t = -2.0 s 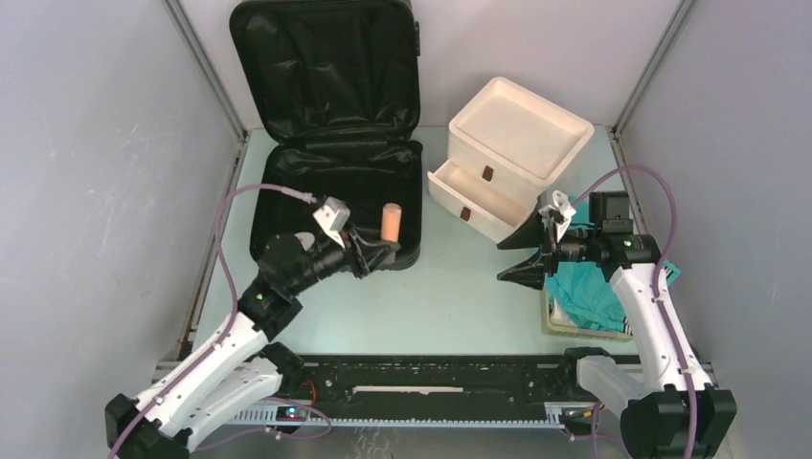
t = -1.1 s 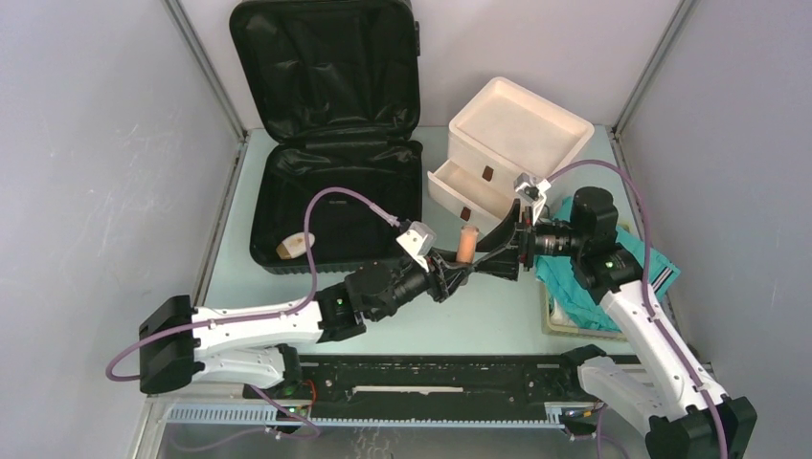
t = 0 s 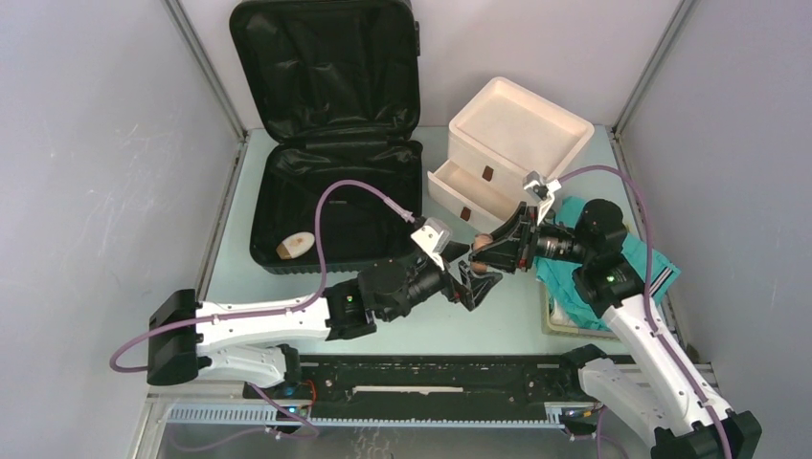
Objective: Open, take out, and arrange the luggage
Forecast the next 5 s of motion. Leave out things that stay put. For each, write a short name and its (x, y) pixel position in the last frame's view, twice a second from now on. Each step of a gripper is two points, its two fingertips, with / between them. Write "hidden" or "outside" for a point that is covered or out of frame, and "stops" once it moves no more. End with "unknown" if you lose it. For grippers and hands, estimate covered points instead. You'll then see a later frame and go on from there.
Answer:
orange tube with grey cap: (480, 259) (495, 250) (486, 191) (495, 193) (498, 204) (504, 207) (506, 207) hidden hidden hidden hidden
robot's left gripper: (471, 248)/(500, 274) (455, 236)/(481, 273) (412, 222)/(441, 257) (391, 222)/(424, 253) (389, 229)/(421, 257) (380, 238)/(411, 265) (370, 230)/(405, 256) (392, 198)/(426, 218) (387, 188)/(422, 206) stops
robot's right gripper: (471, 253)/(472, 245) (484, 244)/(487, 234) (471, 184)/(478, 174) (478, 184)/(486, 175) (478, 195)/(487, 186) (472, 203)/(485, 188) (464, 217)/(469, 203) (460, 246)/(460, 239) (466, 229)/(466, 229) (482, 212)/(483, 211) (495, 205)/(498, 201)

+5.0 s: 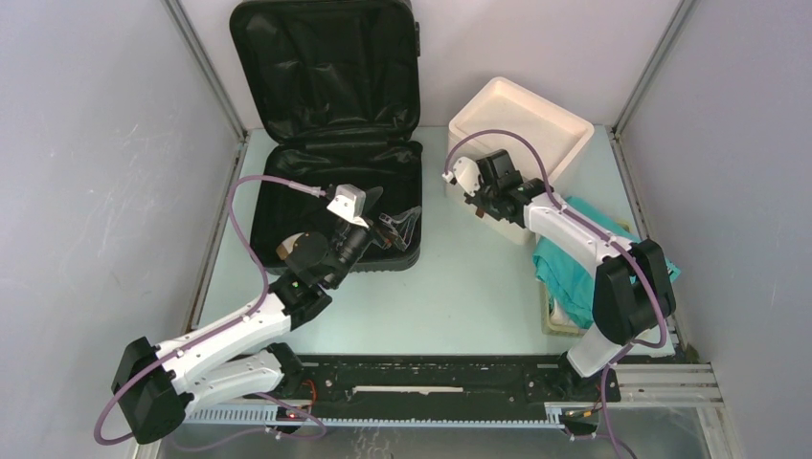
robot's left gripper: (383, 188)/(418, 206) (383, 188)/(418, 206) (394, 194)/(427, 212) (432, 188)/(458, 203) (423, 180)/(449, 192) (366, 225)/(395, 245) (358, 241)/(379, 261) (338, 201)/(371, 218) (337, 205)/(370, 214) (337, 186)/(371, 197) (325, 208)/(353, 228)
robot's right gripper: (495, 205)/(499, 201) (495, 207)/(500, 199) (500, 192)/(509, 175) (506, 158)/(519, 140) (478, 216)/(482, 194) (458, 262)/(454, 238) (467, 261)/(464, 236) (473, 260)/(470, 235) (496, 237)/(500, 211) (506, 214)/(509, 185) (475, 211)/(471, 183)

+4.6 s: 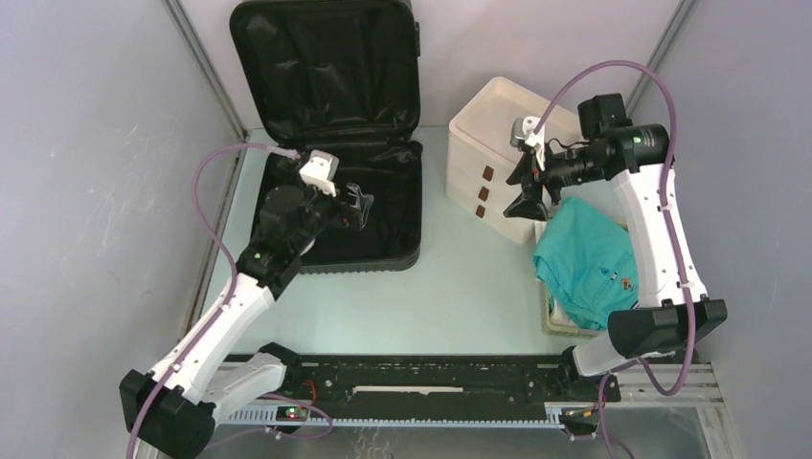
robot's left gripper: (337, 185)/(372, 196) (321, 213)/(348, 233) (303, 225)/(330, 232) (295, 243)/(318, 259) (289, 239)/(308, 258) (297, 242)/(313, 257) (314, 238)/(324, 246) (310, 222)/(327, 235) (294, 242)/(311, 257) (292, 251)/(309, 265) (292, 255)/(308, 267)
robot's right gripper: (505, 213)/(508, 183) (470, 209)/(467, 182) (456, 199)/(454, 174) (461, 192)/(461, 169) (461, 192)/(461, 170) (464, 191)/(464, 169) (466, 190)/(466, 168) (468, 193)/(469, 171) (471, 192)/(471, 170) (474, 192)/(475, 170) (478, 190)/(480, 169)

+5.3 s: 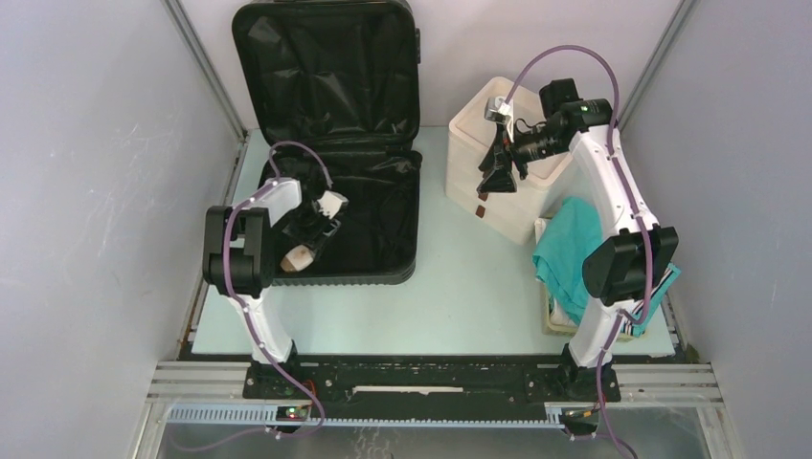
white bottle with tan cap: (298, 257) (314, 246) (320, 232) (329, 226) (338, 226) (347, 217) (354, 207) (351, 216) (350, 218) stops
black suitcase: (330, 143) (330, 144) (329, 149) (328, 172) (326, 190) stops
robot's left gripper: (301, 247)/(317, 258) (316, 239)/(332, 250) (321, 215)/(338, 227) (327, 202)/(345, 211) (336, 209)/(354, 216) (342, 199)/(359, 205) (348, 187)/(364, 192) (344, 199)/(361, 204) (341, 206)/(358, 211) stops
robot's right gripper: (479, 189)/(481, 168) (480, 191)/(482, 170) (478, 198)/(479, 178) (474, 201)/(474, 180) (473, 206)/(472, 185) (474, 209)/(473, 187) (481, 225)/(471, 198) (484, 229)/(465, 211) (486, 221)/(474, 211) (481, 216)/(481, 216) (479, 220)/(477, 219)

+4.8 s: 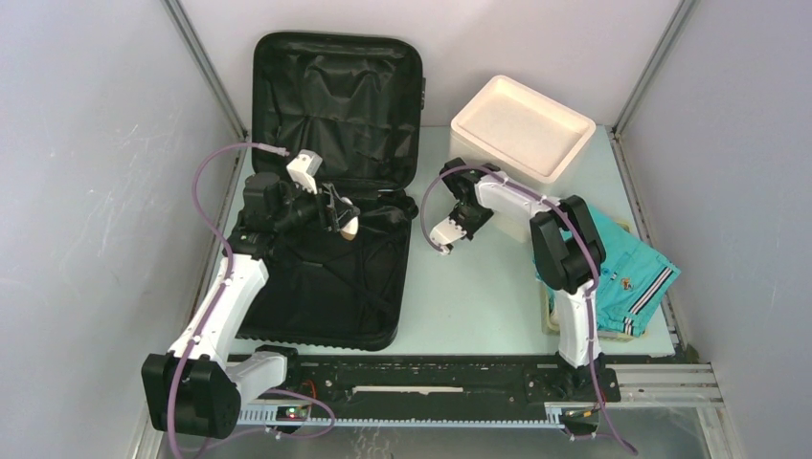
white bottle with tan cap: (348, 222) (347, 222) (347, 223) (347, 224) (349, 225) (353, 224) (369, 211) (400, 190) (454, 186) (466, 189) (474, 211)
robot's left gripper: (341, 204)/(358, 210) (341, 204)/(358, 210) (340, 204)/(357, 210) (340, 208)/(357, 214) (341, 209)/(358, 214) (344, 210)/(360, 216) (358, 199)/(372, 202) (395, 172)/(405, 169) (446, 174)/(457, 167) (456, 182)/(469, 173) (458, 186)/(476, 174)
robot's right gripper: (479, 220)/(479, 220) (482, 219)/(475, 212) (487, 213)/(472, 198) (482, 212)/(481, 211) (476, 217)/(476, 217) (459, 239)/(453, 231) (468, 229)/(459, 209) (475, 207)/(470, 183) (503, 195)/(502, 172) (513, 211)/(513, 191) (515, 225)/(515, 204)

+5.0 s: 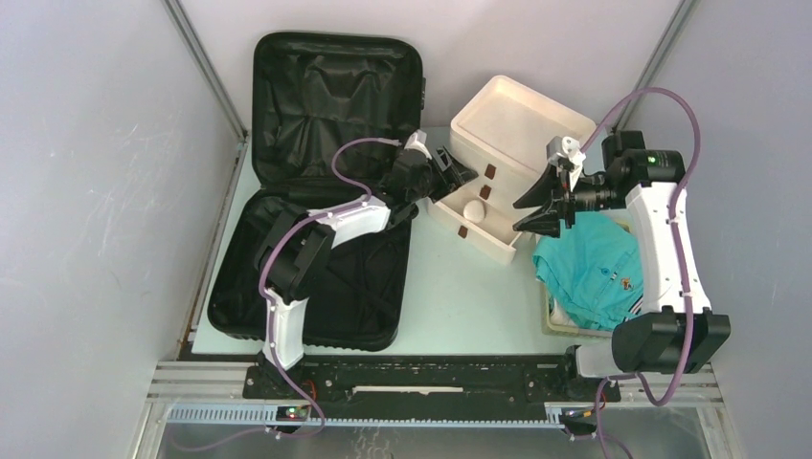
robot's left gripper: (458, 186)/(476, 174) (434, 144)/(457, 144) (332, 166)/(372, 178) (304, 221)/(343, 239) (287, 234)/(328, 248) (286, 235)/(326, 248) (286, 234)/(326, 248) (286, 234)/(327, 248) (285, 234)/(326, 248) (288, 232)/(328, 244) (304, 185)/(336, 203)
robot's right gripper: (515, 226)/(515, 205) (504, 251)/(502, 231) (475, 259)/(473, 245) (472, 251)/(472, 250) (463, 245)/(463, 245) (469, 233)/(470, 233) (490, 226)/(495, 218) (493, 226)/(501, 216) (486, 219)/(494, 207) (522, 199)/(554, 173) (568, 176)/(613, 153)

